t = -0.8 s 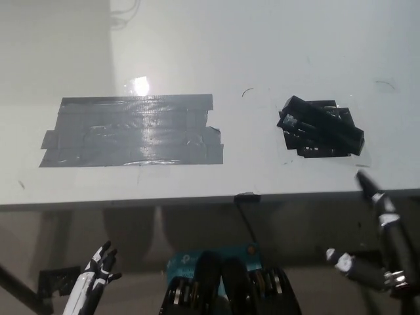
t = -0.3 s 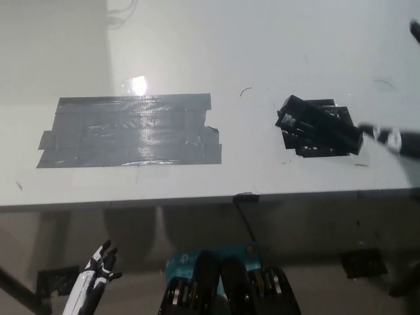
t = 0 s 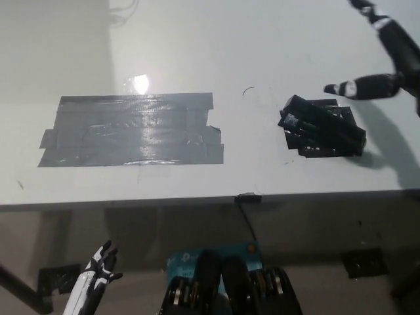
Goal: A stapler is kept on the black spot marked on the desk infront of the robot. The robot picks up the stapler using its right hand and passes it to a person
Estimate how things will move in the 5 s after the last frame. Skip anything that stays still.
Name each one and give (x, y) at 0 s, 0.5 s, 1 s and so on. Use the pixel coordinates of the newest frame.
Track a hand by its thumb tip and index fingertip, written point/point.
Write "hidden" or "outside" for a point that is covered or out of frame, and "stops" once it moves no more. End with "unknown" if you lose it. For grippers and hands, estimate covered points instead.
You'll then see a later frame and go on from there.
black stapler: (322, 125) (322, 125) (322, 125) (322, 125) (322, 124) (331, 120) (336, 114) (320, 101) (305, 98) (258, 51) (232, 44)
left robot hand: (121, 275)/(110, 242) (123, 276)/(111, 242) (123, 276)/(111, 242) (123, 276)/(111, 242) (123, 274)/(112, 240) (124, 266)/(112, 239) (126, 259)/(112, 238) (127, 260)/(113, 238) stops
right robot hand: (325, 89)/(347, 0) (304, 110)/(302, 43) (313, 139)/(308, 81) (316, 144)/(310, 89) (314, 137)/(313, 99) (321, 120)/(326, 89) (324, 102)/(334, 80) (313, 85)/(325, 75) (301, 78)/(314, 77) (254, 30)/(269, 29) (224, 28)/(240, 15)
human hand: outside outside outside outside outside outside outside outside (258, 52)/(242, 80) (271, 73)/(256, 106) (269, 69)/(262, 107)

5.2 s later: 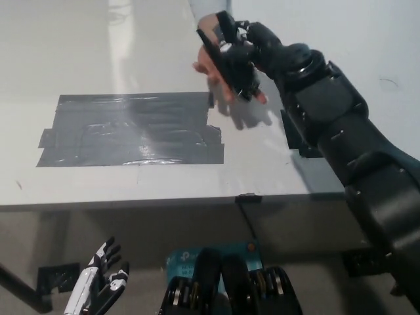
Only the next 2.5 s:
right robot hand: (220, 46)/(236, 24) (230, 56)/(239, 18) (239, 11)/(259, 0) (268, 71)/(292, 23) (302, 198)/(331, 138) (314, 289)/(335, 228)
human hand: (264, 64)/(264, 102) (256, 47)/(270, 87) outside outside outside outside

